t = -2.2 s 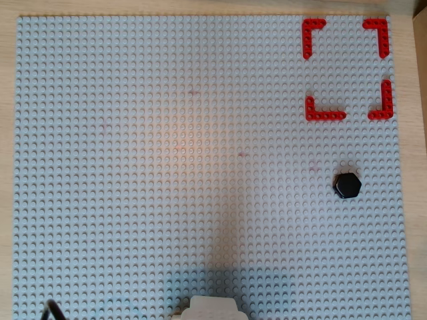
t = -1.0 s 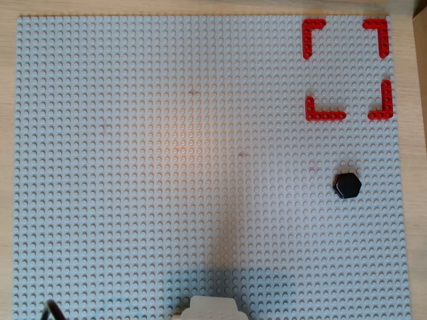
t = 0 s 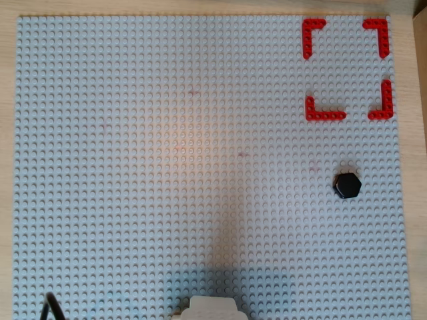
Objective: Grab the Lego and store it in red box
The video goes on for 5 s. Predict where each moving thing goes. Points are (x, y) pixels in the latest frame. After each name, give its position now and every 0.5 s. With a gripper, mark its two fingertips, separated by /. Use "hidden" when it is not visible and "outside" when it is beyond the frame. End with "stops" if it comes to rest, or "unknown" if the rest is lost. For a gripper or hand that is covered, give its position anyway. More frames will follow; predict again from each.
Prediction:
white robot gripper: outside (228, 227)/(248, 234) (399, 178)/(412, 191) (354, 200)/(385, 217) (339, 186)/(375, 206) (336, 182)/(368, 200) (337, 179)/(361, 193) (343, 178)/(368, 193) (350, 177)/(376, 193) (335, 167)/(362, 180) (289, 142)/(317, 148)

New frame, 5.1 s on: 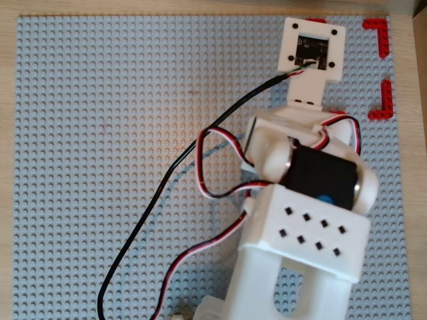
white robot gripper: (283, 139)/(311, 144) (319, 115)/(346, 122) (336, 103)/(363, 111) (341, 107)/(368, 118) (335, 115)/(361, 125) (339, 119)/(363, 130) (343, 114)/(367, 125) (347, 106)/(372, 118) (350, 99)/(376, 111) outside outside

